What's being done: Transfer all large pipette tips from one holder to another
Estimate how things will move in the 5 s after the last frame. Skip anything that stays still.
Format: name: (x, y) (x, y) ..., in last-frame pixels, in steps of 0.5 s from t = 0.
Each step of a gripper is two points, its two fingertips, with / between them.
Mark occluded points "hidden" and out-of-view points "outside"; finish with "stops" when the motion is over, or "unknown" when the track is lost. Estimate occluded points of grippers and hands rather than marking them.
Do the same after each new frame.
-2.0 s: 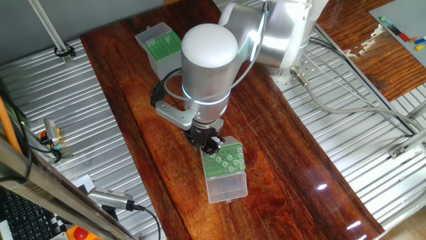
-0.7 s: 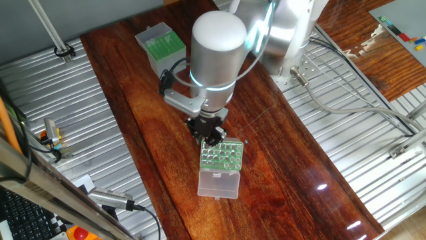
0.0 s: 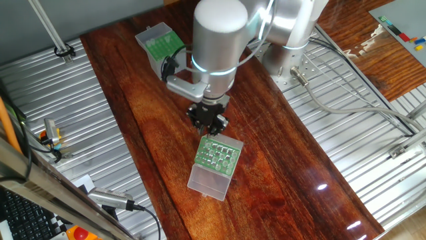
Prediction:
gripper: (209, 135)/(203, 133) (207, 137)/(201, 134) (205, 139)/(199, 136) (204, 152)/(198, 149) (204, 151)/(199, 148) (200, 142)/(194, 138) (198, 128)/(192, 126) (198, 125)/(192, 123) (200, 123)/(195, 120) (206, 125)/(200, 123) (209, 134)/(204, 131)

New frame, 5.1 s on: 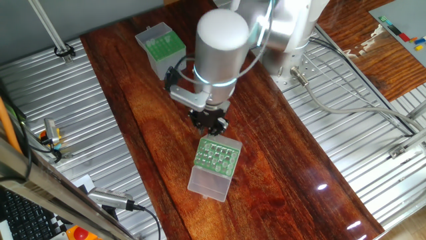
clear tip box with green rack: (215, 167) (213, 173) (212, 175) (212, 175) (212, 175) (212, 175) (212, 175) (212, 175) (210, 175) (210, 172) (210, 167)
large translucent pipette tip: (208, 145) (204, 152) (202, 155) (202, 155) hidden hidden hidden (202, 157) (203, 155) (204, 150) (208, 143)
gripper: (209, 132)/(203, 130) (205, 141)/(199, 138) (199, 149)/(194, 147) (200, 146)/(194, 143) (202, 157)/(196, 154) (203, 161)/(198, 157) (204, 162)/(198, 159) (204, 163)/(198, 159) (202, 160)/(200, 159) (203, 155)/(201, 154) (207, 147)/(205, 146)

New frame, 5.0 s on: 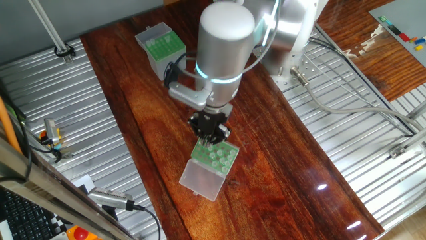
clear tip box with green rack: (210, 167) (212, 161) (214, 157) (215, 154) (216, 150) stops
large translucent pipette tip: (208, 143) (210, 136) (211, 132) (211, 130) (210, 126) (210, 124) (209, 121) (209, 117) (209, 112) (208, 107) (206, 101)
gripper: (208, 144)/(206, 143) (212, 136)/(209, 135) (214, 131)/(211, 130) (213, 127)/(211, 126) (212, 121)/(209, 120) (212, 119)/(210, 119) (212, 115)/(209, 114) (210, 111)/(207, 110) (209, 105)/(207, 104) (207, 101)/(204, 100) (205, 93)/(203, 92)

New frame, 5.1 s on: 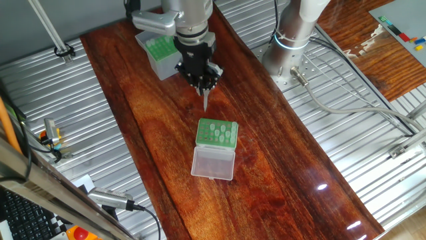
large translucent pipette tip: (206, 99) (201, 91) (195, 81) (191, 74) (186, 67) (175, 46) (169, 36) (165, 30) (156, 22) (160, 34) (169, 87)
gripper: (205, 93)/(203, 92) (205, 93)/(202, 92) (198, 83)/(196, 82) (190, 66)/(188, 65) (188, 62)/(186, 62) (173, 37)/(170, 37) (169, 29)/(167, 29) (162, 19)/(160, 19) (156, 15)/(154, 14) (158, 17)/(156, 16) (160, 17)/(160, 17)

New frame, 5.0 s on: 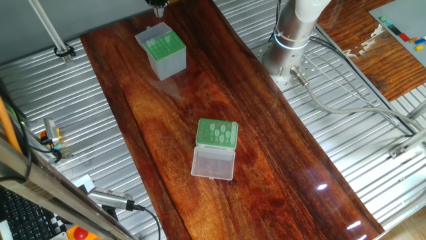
gripper: (160, 17)/(160, 17) (158, 19)/(158, 19) (159, 29)/(151, 26) (162, 29)/(151, 25) (159, 28)/(154, 27) (159, 28)/(154, 26) (159, 32)/(154, 31) (157, 48)/(151, 46) (157, 54)/(151, 52) stops

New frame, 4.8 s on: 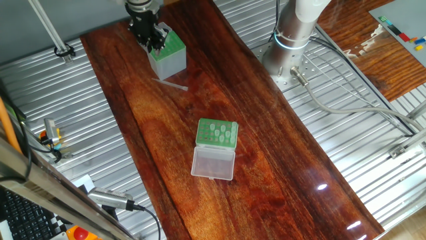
gripper: (157, 54)/(151, 52) (156, 54)/(151, 52) (158, 56)/(153, 54) (170, 70)/(165, 68) (171, 72)/(166, 69) (182, 83)/(176, 81) (194, 94)/(188, 93) (195, 98)/(193, 97) (208, 120)/(202, 118) (199, 103)/(193, 102) (201, 108)/(196, 106)

